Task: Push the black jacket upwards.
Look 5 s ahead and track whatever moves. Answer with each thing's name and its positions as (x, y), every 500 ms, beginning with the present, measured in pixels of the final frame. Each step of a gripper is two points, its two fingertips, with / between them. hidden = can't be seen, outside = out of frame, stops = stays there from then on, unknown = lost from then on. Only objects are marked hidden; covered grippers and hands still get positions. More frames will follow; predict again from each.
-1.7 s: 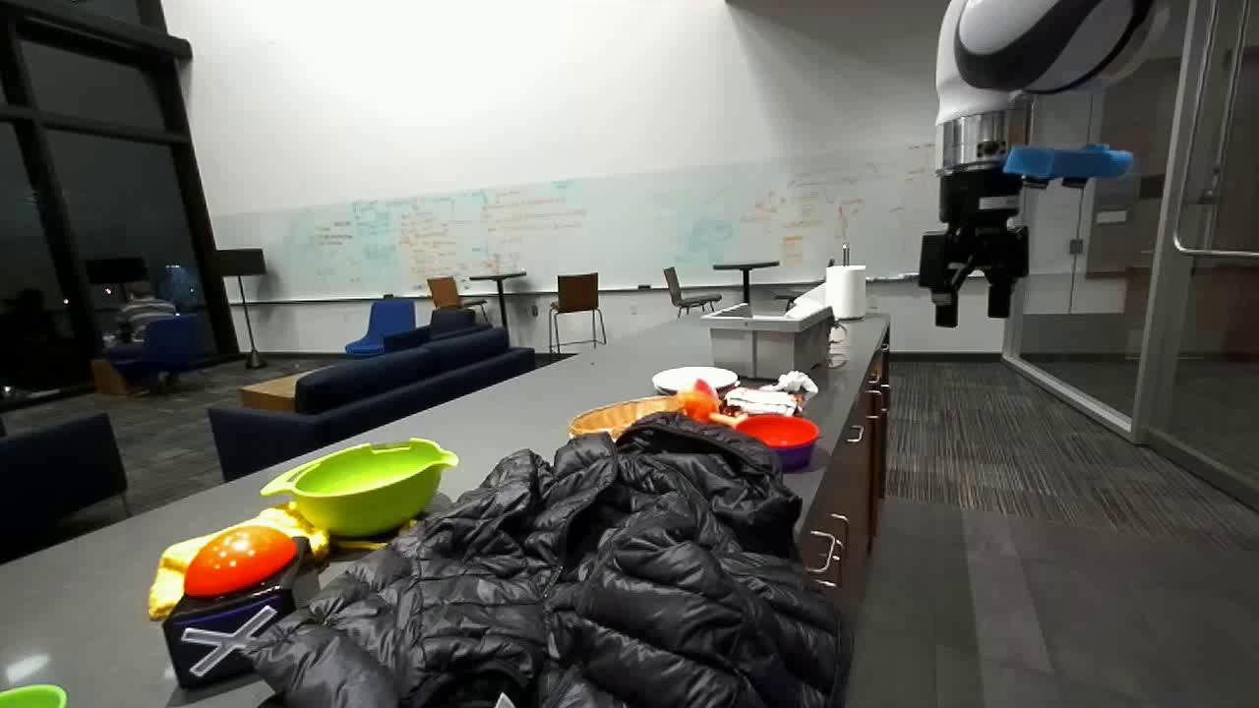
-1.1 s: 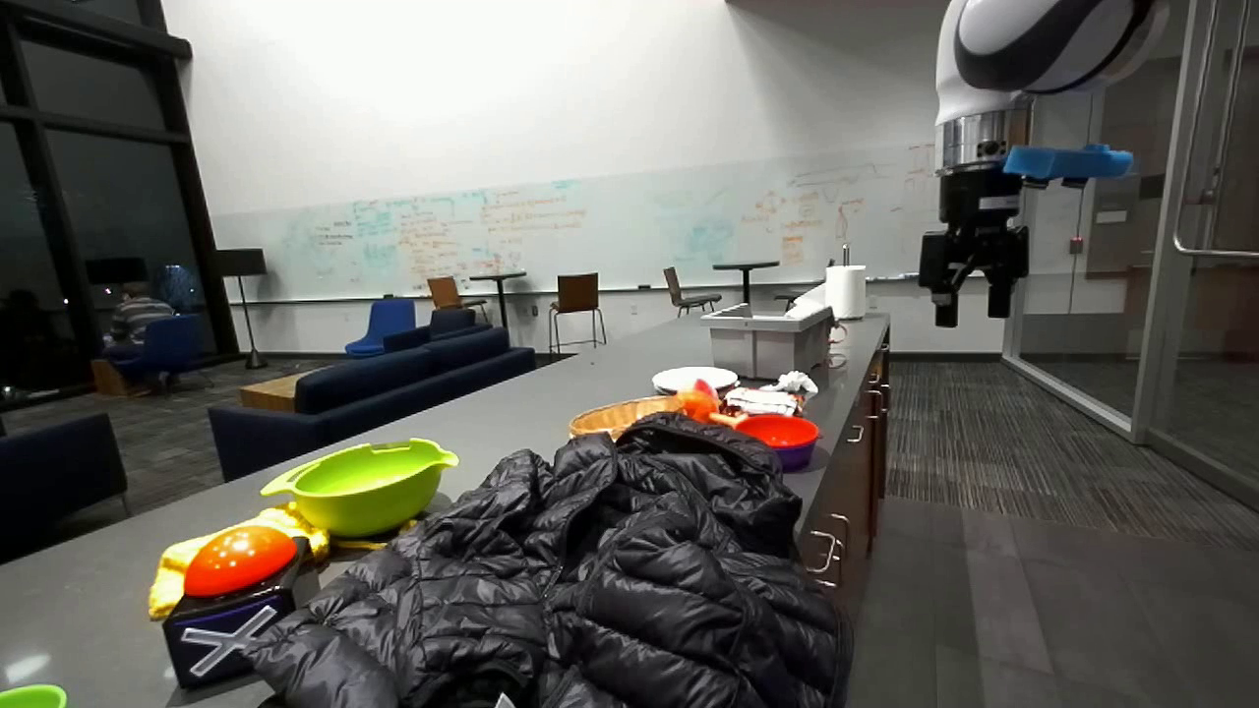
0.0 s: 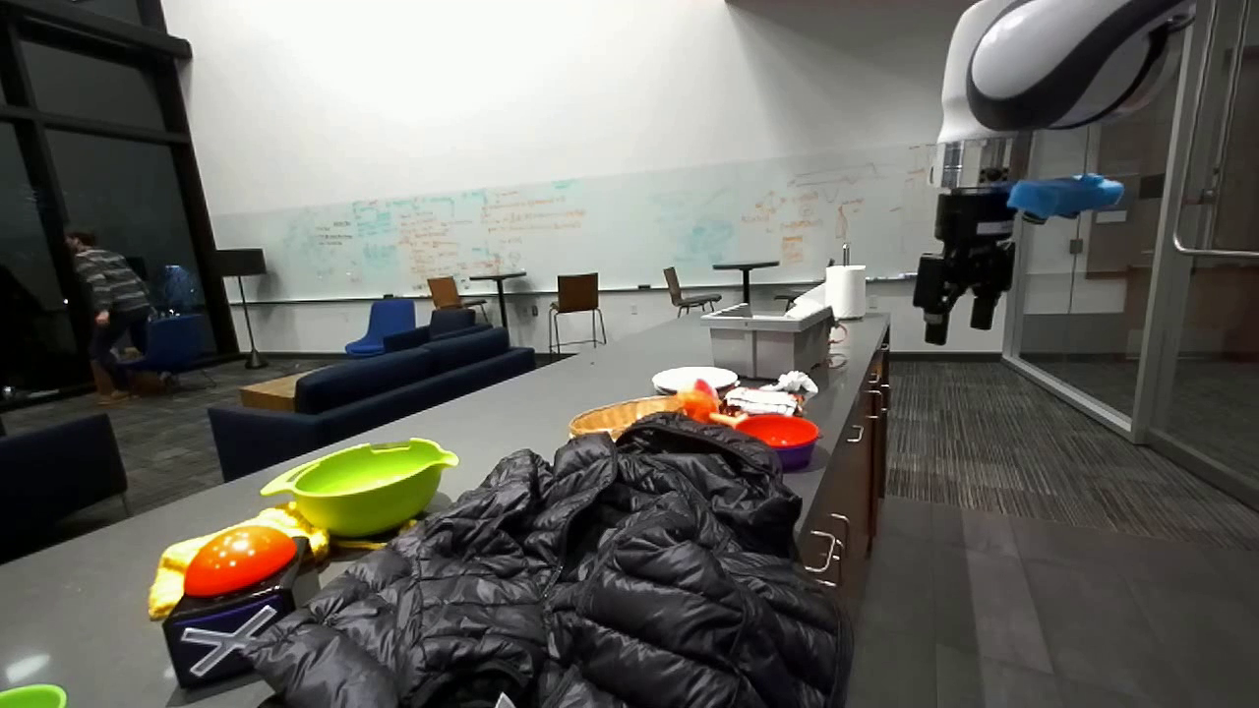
gripper: (979, 330)/(936, 343) (994, 396)/(949, 402) (975, 426)/(927, 411) (978, 440)/(931, 425) (963, 462)/(915, 438) (936, 505)/(890, 463) (927, 588)/(876, 538) (929, 634)/(875, 584) (926, 631)/(873, 585) (914, 655)/(875, 618) (884, 695)/(860, 660)

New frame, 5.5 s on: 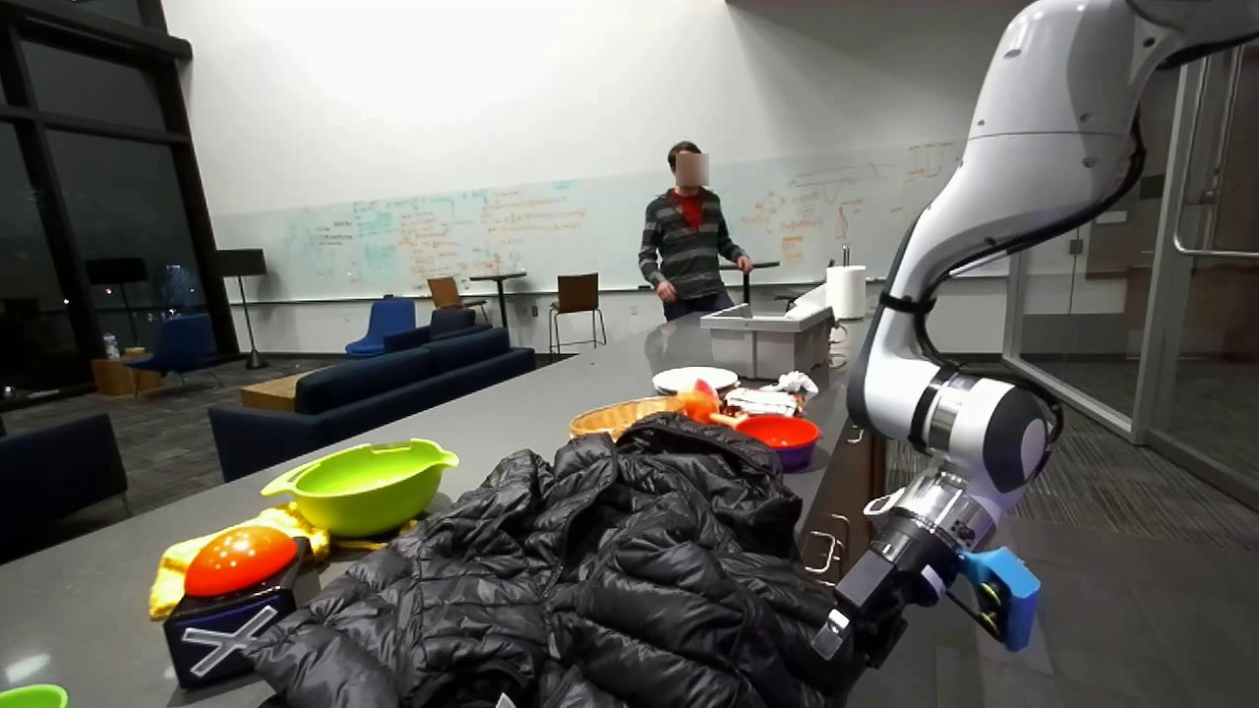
black puffer jacket: (586, 586) (586, 586) (586, 586) (580, 585) (572, 585) (565, 584) (561, 582) (561, 576) (554, 577) (545, 589) (541, 592)
gripper: (837, 691)/(821, 660) (814, 704)/(805, 678) outside/(796, 706) outside (768, 665)/(768, 664) (727, 579)/(727, 578) (688, 497)/(687, 497) (616, 434)/(615, 434) (541, 461)/(540, 460) (492, 536)/(491, 536) (501, 567)/(469, 571)

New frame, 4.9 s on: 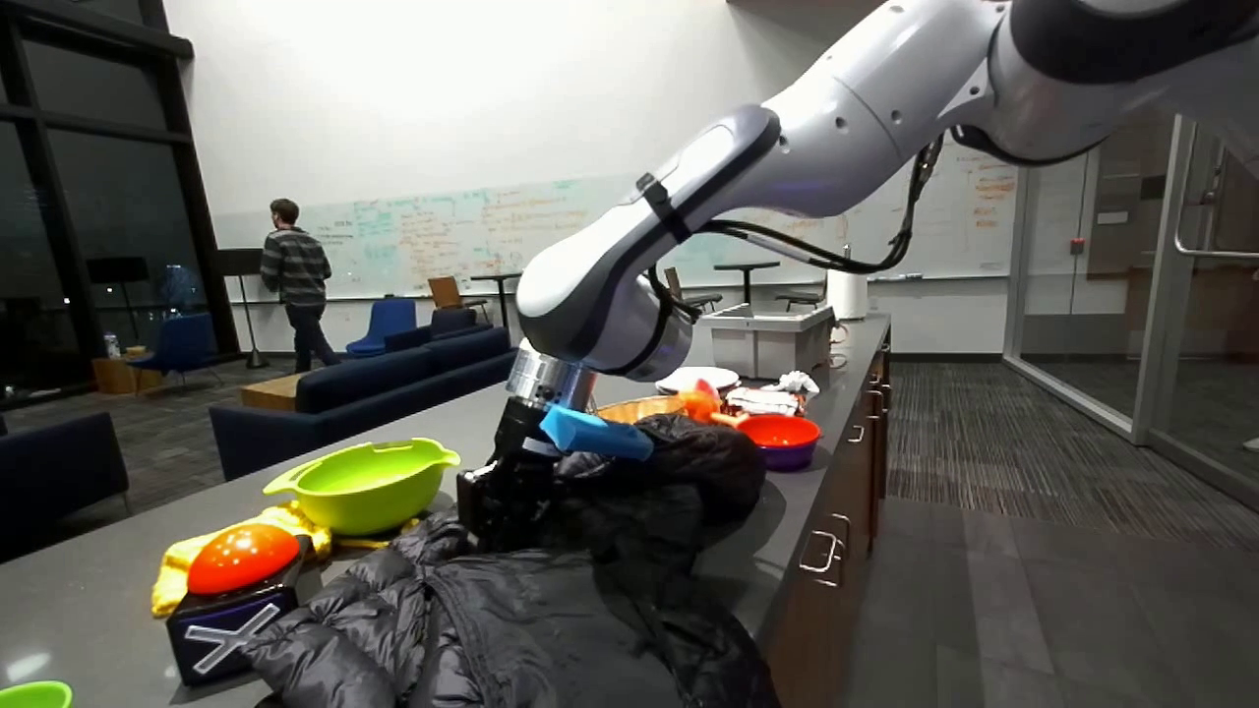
gripper: (497, 567)/(475, 569) (511, 557)/(456, 561) (505, 509)/(435, 510) (528, 441)/(453, 441) (560, 445)/(490, 453) (593, 438)/(530, 460) (630, 448)/(570, 480) (743, 467)/(692, 506) (813, 524)/(767, 550) (808, 532)/(762, 554) (807, 533)/(762, 555)

